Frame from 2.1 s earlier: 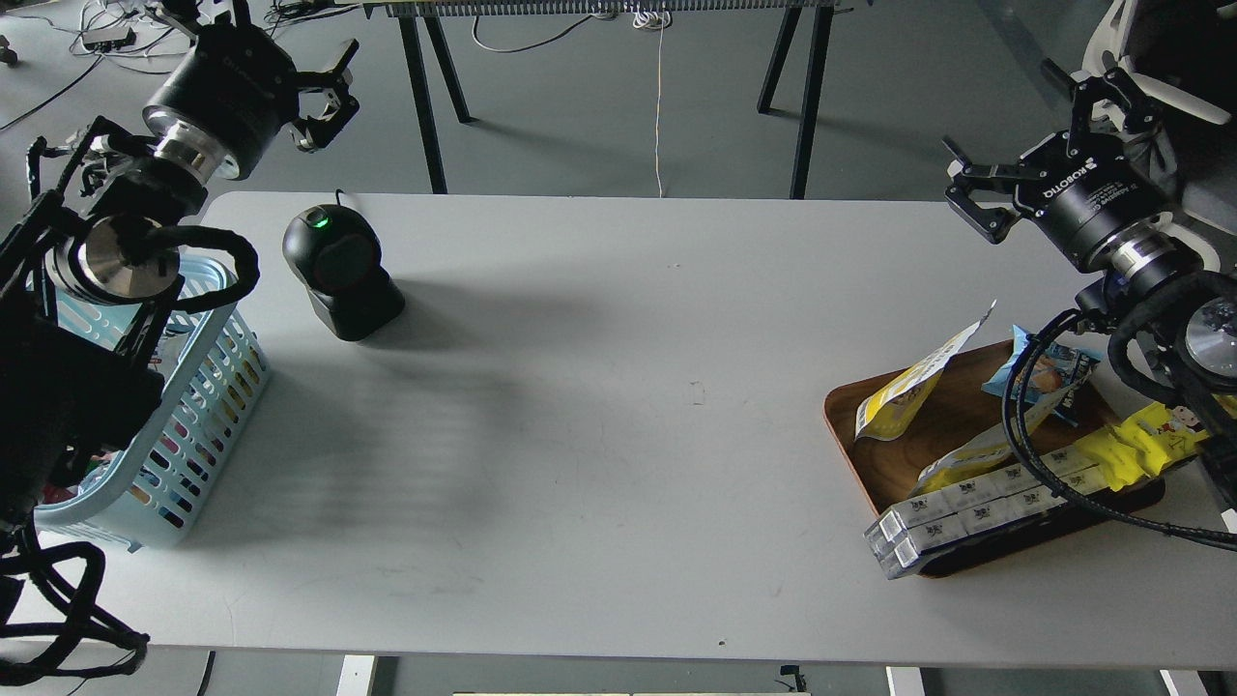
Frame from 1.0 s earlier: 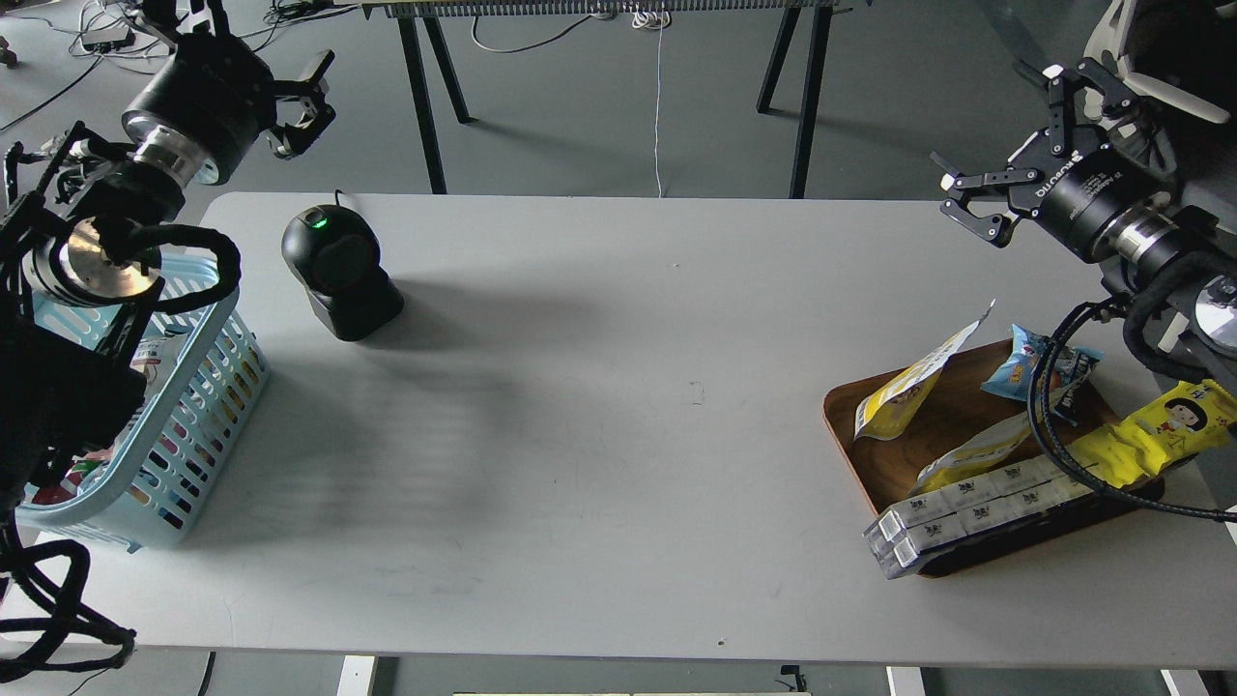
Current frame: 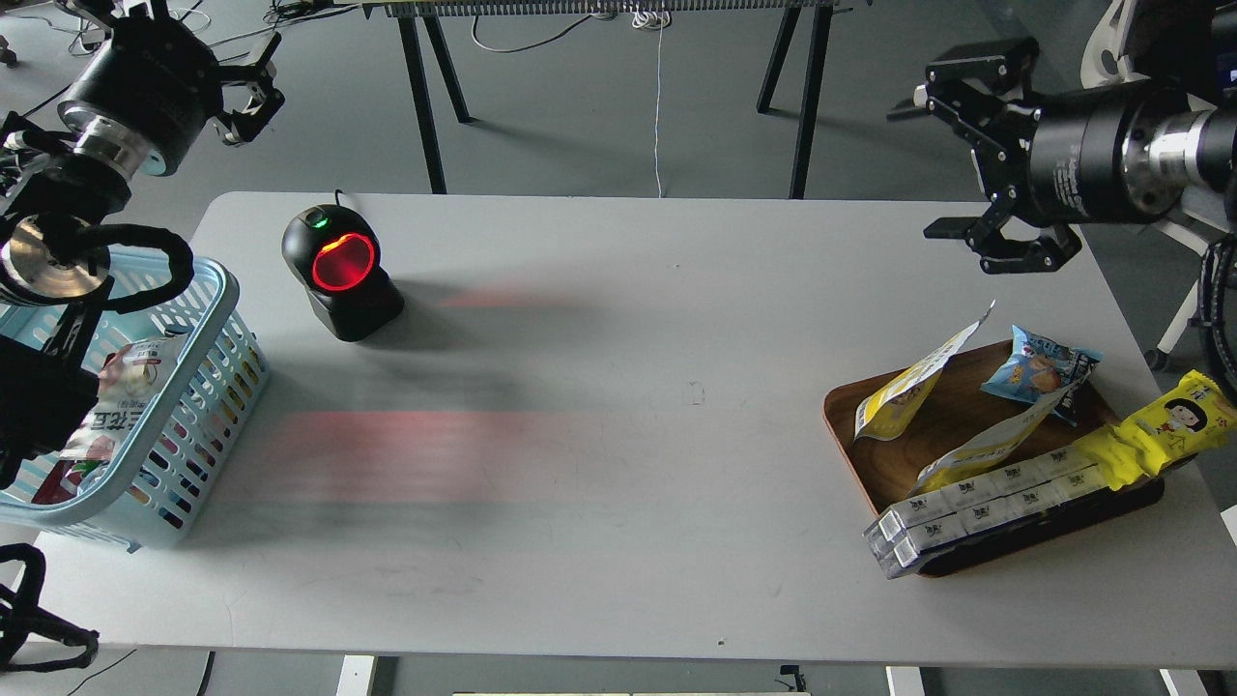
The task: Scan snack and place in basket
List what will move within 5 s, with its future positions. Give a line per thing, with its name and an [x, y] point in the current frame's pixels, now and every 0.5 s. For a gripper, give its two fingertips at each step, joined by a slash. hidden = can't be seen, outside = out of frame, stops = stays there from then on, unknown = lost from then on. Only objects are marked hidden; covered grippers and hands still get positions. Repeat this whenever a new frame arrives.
yellow and white snack pouch: [912, 385] [912, 385] [912, 385] [912, 385] [910, 387] [901, 388] [860, 346] [759, 226] [606, 280] [532, 339] [550, 332]
robot's left gripper: outside/[285, 54] outside/[284, 61] outside/[283, 62] outside/[280, 60] outside/[276, 60] outside/[267, 59] outside/[263, 59] outside/[255, 55] stops
robot's right gripper: [899, 151]/[937, 249] [885, 254]/[940, 338] [901, 273]/[966, 347] [918, 305]/[979, 373] [919, 335]/[949, 369] [933, 352]/[933, 352] [909, 300]/[909, 300] [791, 151]/[791, 151] [635, 231]/[635, 231] [554, 298]/[554, 298] [568, 281]/[582, 296]

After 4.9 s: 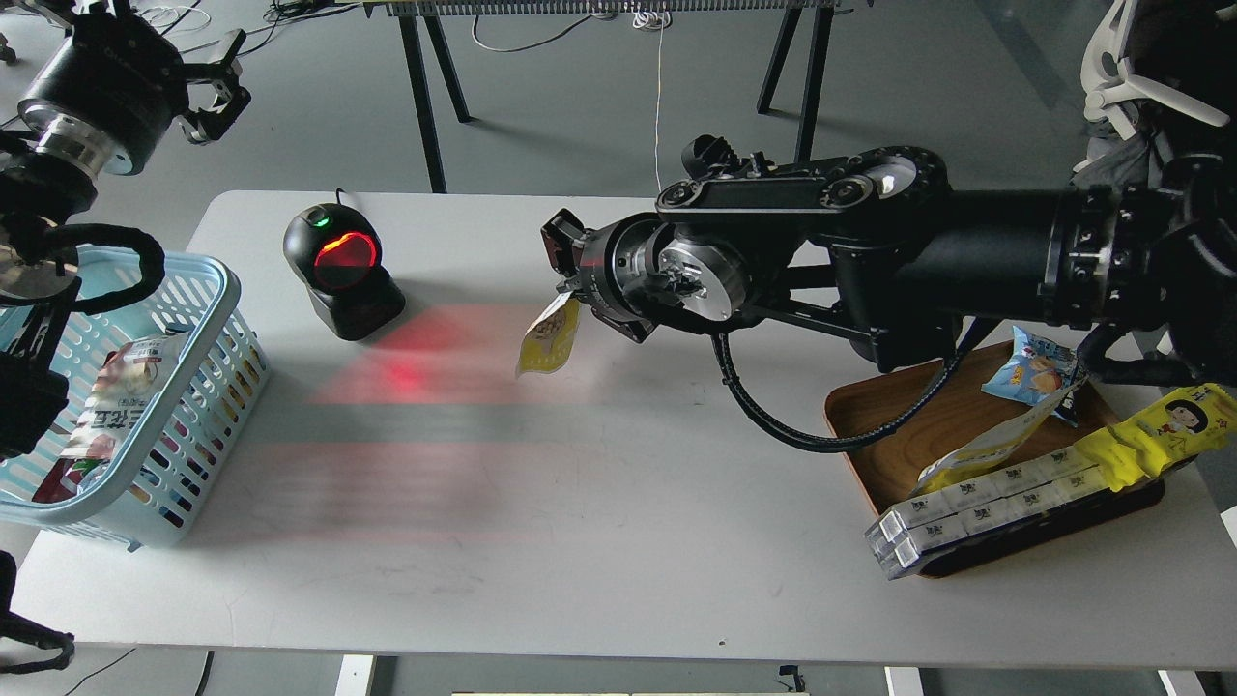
yellow and white snack pouch: [551, 333] [543, 329] [543, 329] [543, 329] [543, 329] [543, 329] [543, 329] [543, 329] [543, 329] [543, 327] [539, 301]
robot's left gripper: outside/[250, 52] outside/[248, 53] outside/[209, 47] outside outside [328, 115]/[252, 116] [473, 246]/[400, 192] [532, 292]/[466, 238] [534, 304]/[515, 291] [519, 311]/[519, 311] [515, 275]/[515, 275]
robot's right gripper: [569, 284]/[577, 293] [559, 245]/[609, 305] [538, 119]/[587, 201] outside/[754, 12] outside [1051, 28]/[962, 104] [1007, 78]/[928, 149] stops

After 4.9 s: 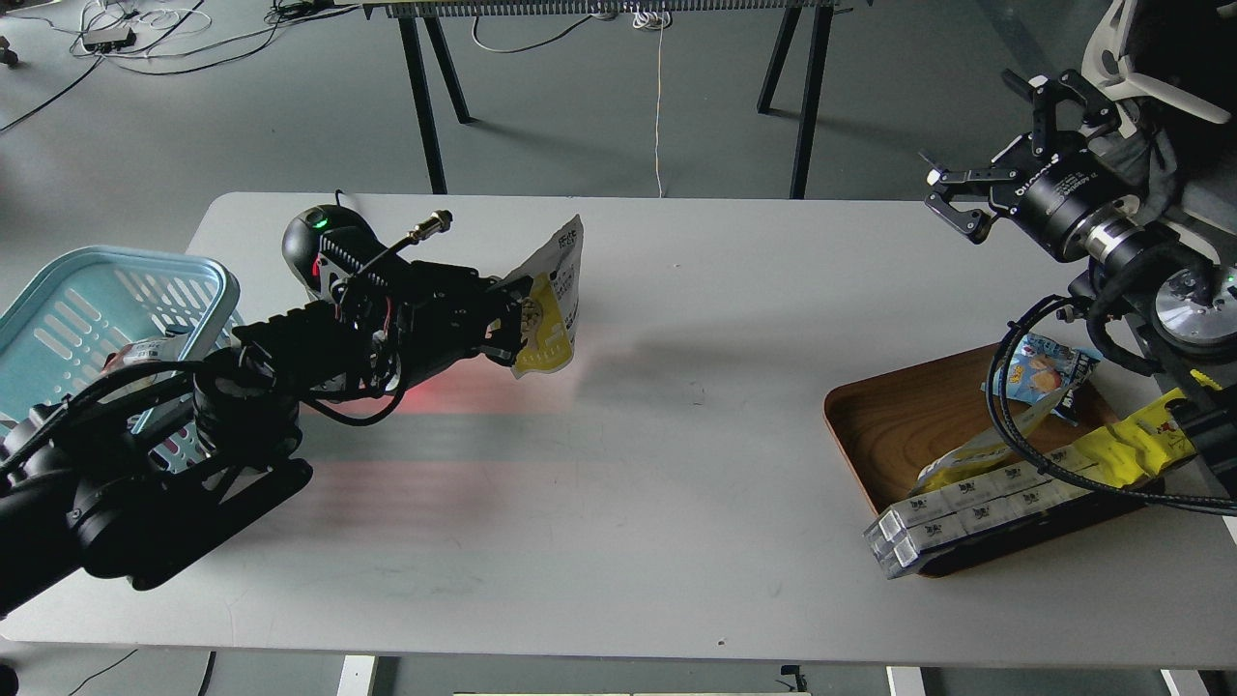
yellow and white snack pouch: [541, 300] [518, 311] [497, 311] [473, 312] [457, 323] [449, 309] [463, 279] [492, 282] [473, 276] [425, 279] [442, 295]
robot's left gripper: [516, 280]/[516, 280] [488, 283]/[488, 283] [463, 285]/[463, 285] [434, 284]/[434, 284] [426, 296]/[426, 296] [419, 275]/[419, 275] [429, 239]/[429, 239] [466, 247]/[466, 247] [451, 242]/[451, 242] [389, 241]/[389, 241] [411, 264]/[411, 264]

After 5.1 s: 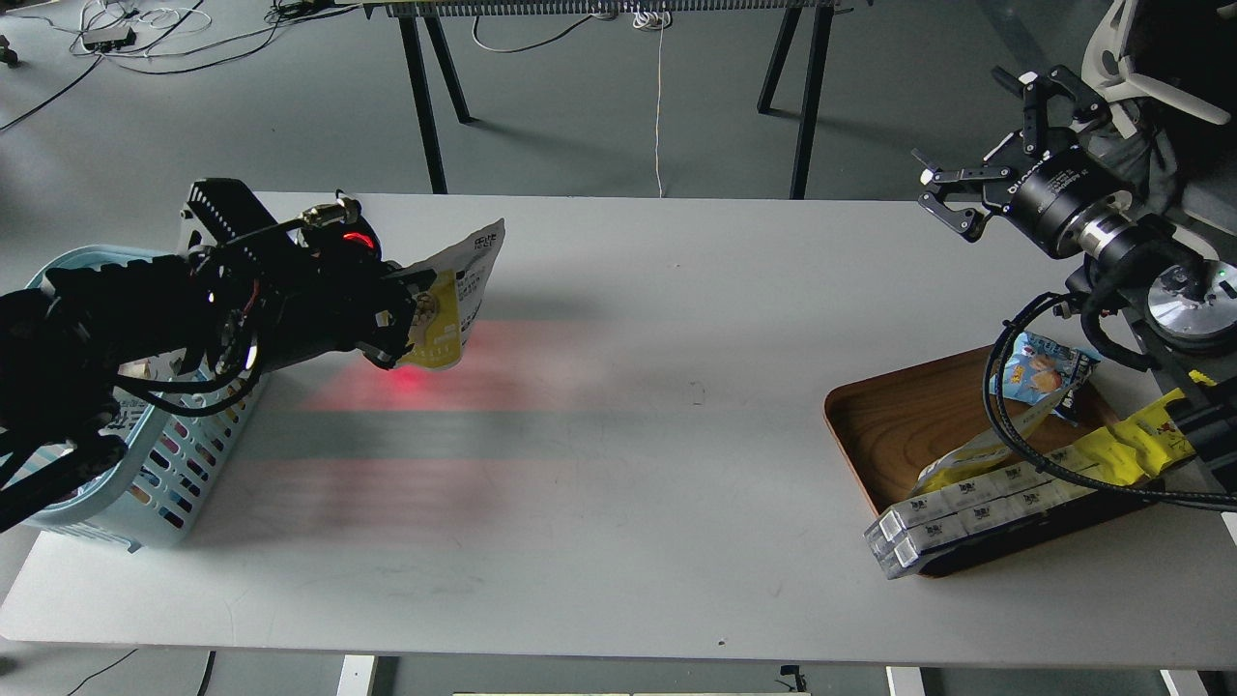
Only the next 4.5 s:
yellow and white snack pouch: [446, 298] [381, 254] [233, 185] [60, 209] [37, 313] [27, 371] [42, 426] stops
robot's left gripper: [415, 268]/[415, 268] [355, 224]/[355, 224] [142, 95]/[142, 95] outside outside outside outside outside outside outside
robot's right gripper: [995, 76]/[921, 150] [995, 76]/[921, 150] [986, 76]/[913, 150] [979, 74]/[907, 149] [970, 75]/[899, 150] [966, 77]/[896, 152] [964, 79]/[894, 154] [963, 62]/[893, 139] [953, 39]/[882, 122] [999, 6]/[919, 93]

